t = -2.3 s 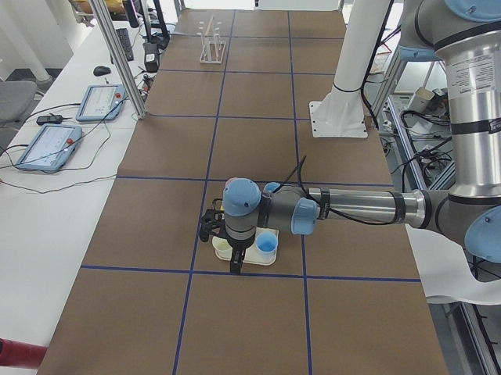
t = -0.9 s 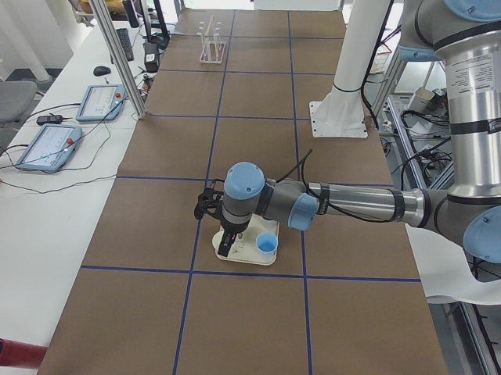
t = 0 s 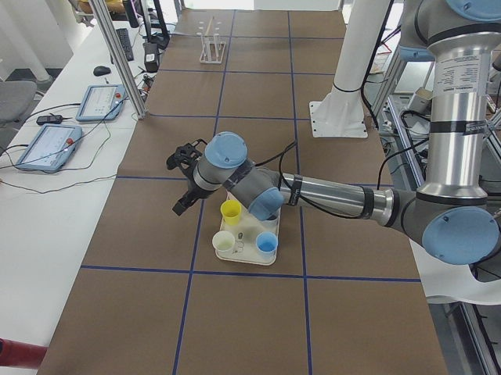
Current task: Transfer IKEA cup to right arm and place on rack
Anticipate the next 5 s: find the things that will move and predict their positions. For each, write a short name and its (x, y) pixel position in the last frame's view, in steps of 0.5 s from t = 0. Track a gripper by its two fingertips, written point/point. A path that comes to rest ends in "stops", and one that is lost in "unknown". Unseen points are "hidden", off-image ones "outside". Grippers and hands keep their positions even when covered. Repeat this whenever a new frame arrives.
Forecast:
cream white cup: (224, 244) (224, 244) (224, 244) (224, 244) (224, 244) hidden hidden hidden hidden (224, 107) (229, 91)
robot's left gripper: (181, 210)/(201, 191) (178, 202)/(199, 186) (183, 229)/(202, 213) (195, 247)/(213, 230) (210, 256)/(227, 239) (217, 253)/(227, 244) (221, 246)/(222, 245) (205, 239)/(206, 239) (190, 211)/(191, 210) (204, 148)/(204, 147) (226, 101)/(226, 100)
robot's right gripper: outside (242, 9)/(237, 4) (246, 23)/(241, 20) (250, 28)/(245, 26) (250, 29)/(245, 26) (250, 29)/(245, 26) (250, 29)/(245, 26) (249, 29)/(244, 26) (244, 30)/(238, 26) (241, 41)/(231, 38) (244, 58)/(230, 54)

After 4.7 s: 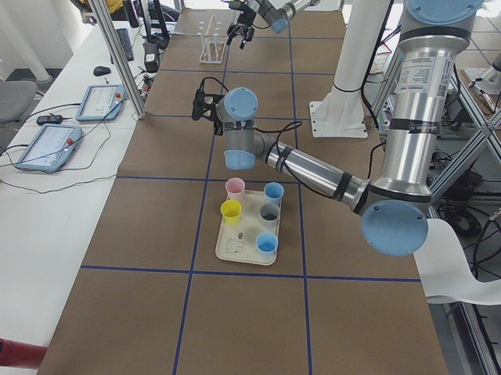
cream white cup: (224, 107) (233, 79) (239, 72) (245, 66) (247, 67) (248, 69) (250, 69) (250, 70) (249, 70) (248, 70) (241, 70)
robot's left gripper: (216, 120)/(216, 119) (235, 89)/(235, 88) (246, 78)/(246, 77) (247, 77)/(247, 76) (248, 80)/(248, 80) (250, 79)/(250, 78) (253, 79)/(252, 79) (253, 80)/(253, 79) (253, 80)/(253, 80) (252, 84)/(252, 72) (239, 107)/(241, 86)
robot's right gripper: (241, 49)/(229, 45) (250, 67)/(235, 62) (258, 76)/(242, 70) (260, 78)/(244, 72) (261, 78)/(244, 72) (259, 77)/(243, 71) (259, 78)/(243, 71) (259, 78)/(244, 72) (258, 78)/(245, 73) (257, 79)/(245, 74) (253, 79)/(242, 74)

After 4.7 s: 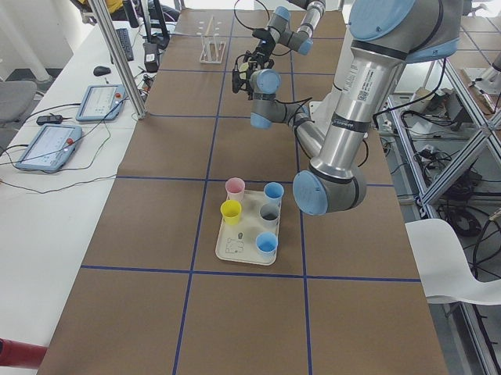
cream white cup: (247, 70) (235, 70) (223, 46) (212, 27) (203, 19) (194, 12) (192, 11) (194, 15) (197, 19) (198, 23) (200, 26)
robot's left gripper: (249, 91)/(249, 72) (227, 125)/(233, 104) (209, 163)/(221, 143) (210, 178)/(223, 157) (209, 201)/(225, 181) (211, 209)/(228, 189) (215, 210)/(232, 189) stops
robot's right gripper: (257, 79)/(245, 74) (244, 78)/(235, 71) (229, 58)/(221, 49) (220, 19)/(211, 9) (207, 1)/outside (197, 5)/(186, 1) (198, 11)/(188, 8) (202, 15)/(192, 12) (204, 16)/(194, 13) (205, 19)/(195, 16) (206, 21)/(196, 19)

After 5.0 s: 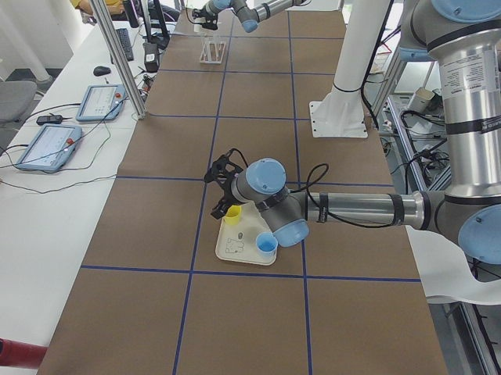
yellow cup: (231, 212) (231, 212) (231, 212) (231, 212) (231, 212) (231, 212) (231, 212) (231, 212) (231, 211) (230, 210) (228, 198)
robot's left gripper: (216, 210)/(232, 189) (216, 210)/(232, 189) (215, 210)/(232, 189) (209, 211)/(225, 190) (209, 216)/(223, 195) (213, 215)/(224, 194) (218, 218)/(227, 198) (219, 224)/(227, 206) (223, 220)/(227, 210) (225, 217)/(227, 212) (225, 211)/(225, 210)
robot's right gripper: (206, 21)/(196, 19) (207, 21)/(194, 18) (205, 22)/(191, 17) (211, 33)/(197, 24) (223, 40)/(210, 31) (231, 45)/(218, 37) (233, 46)/(220, 38) (233, 46)/(221, 38) stops

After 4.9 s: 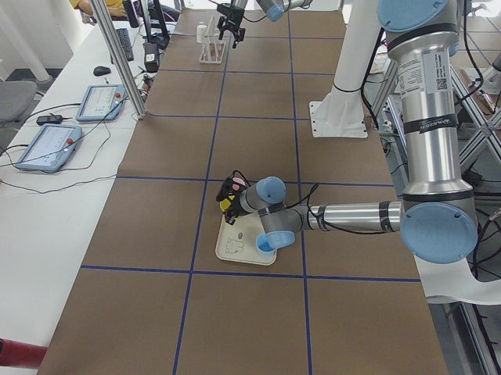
yellow cup: (229, 206) (227, 170) (225, 133) (232, 87) (241, 70) (245, 69) (247, 72) (248, 75) stops
robot's left gripper: (226, 212)/(226, 212) (217, 200)/(218, 199) (219, 154)/(219, 153) (232, 97)/(232, 97) (243, 77)/(243, 77) (244, 79)/(244, 78) (247, 83)/(247, 82) (248, 87)/(248, 87) (248, 89)/(248, 89) (249, 89)/(249, 88) (249, 92)/(248, 83)
robot's right gripper: (234, 49)/(222, 41) (236, 53)/(224, 45) (238, 64)/(226, 56) (244, 78)/(231, 70) (252, 86)/(238, 79) (259, 88)/(244, 82) stops

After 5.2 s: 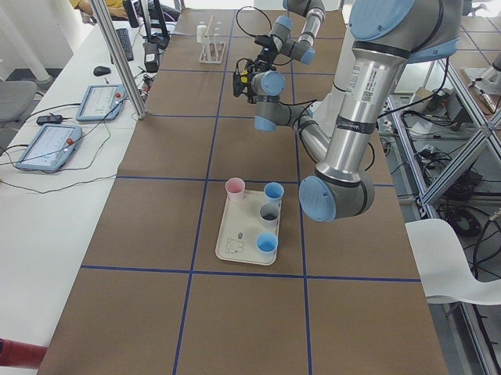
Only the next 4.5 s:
yellow cup: (249, 77) (247, 75) (233, 63) (218, 50) (206, 29) (198, 12) (193, 4) (193, 4) (196, 7) (198, 10)
robot's left gripper: (247, 93)/(247, 80) (235, 110)/(237, 89) (215, 150)/(224, 130) (205, 177)/(219, 159) (207, 180)/(221, 162) stops
robot's right gripper: (259, 86)/(247, 82) (257, 86)/(245, 82) (241, 81)/(231, 74) (226, 57)/(217, 48) (213, 28)/(202, 19) (203, 10)/(192, 5) outside outside (199, 2)/(191, 1) (202, 7)/(194, 6)

